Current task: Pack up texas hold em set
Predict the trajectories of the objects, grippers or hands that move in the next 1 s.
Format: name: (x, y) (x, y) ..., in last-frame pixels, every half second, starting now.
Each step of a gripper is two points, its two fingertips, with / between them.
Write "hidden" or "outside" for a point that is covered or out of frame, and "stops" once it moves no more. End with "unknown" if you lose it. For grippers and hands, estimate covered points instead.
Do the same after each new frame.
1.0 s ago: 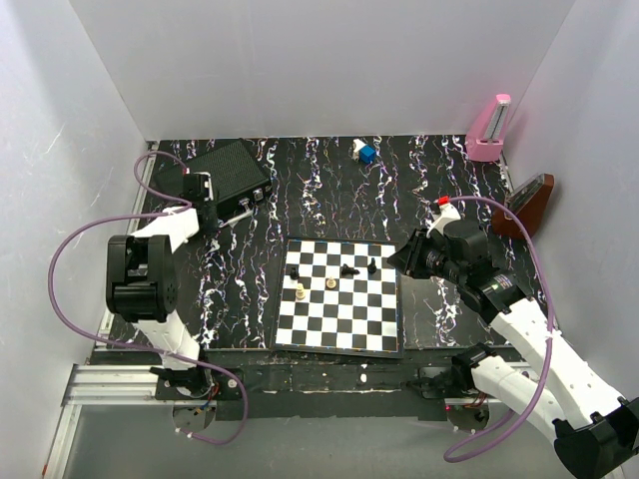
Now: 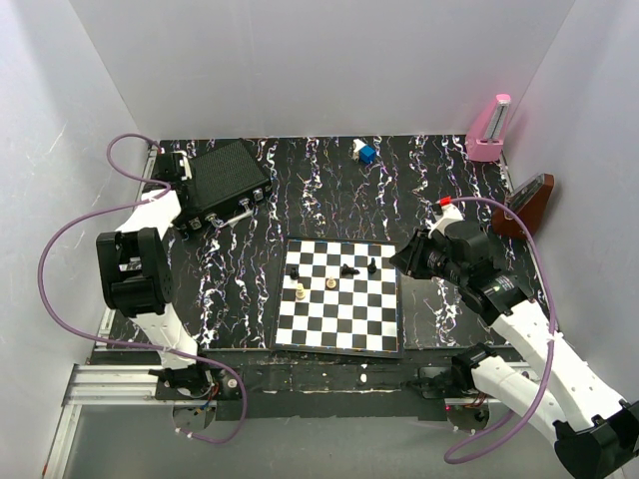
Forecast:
left gripper: (191, 190)/(188, 208) (203, 176)/(209, 209) (198, 173)/(212, 211)
right gripper: (388, 260)/(394, 255) (387, 259)/(393, 254) (403, 243)/(410, 237)

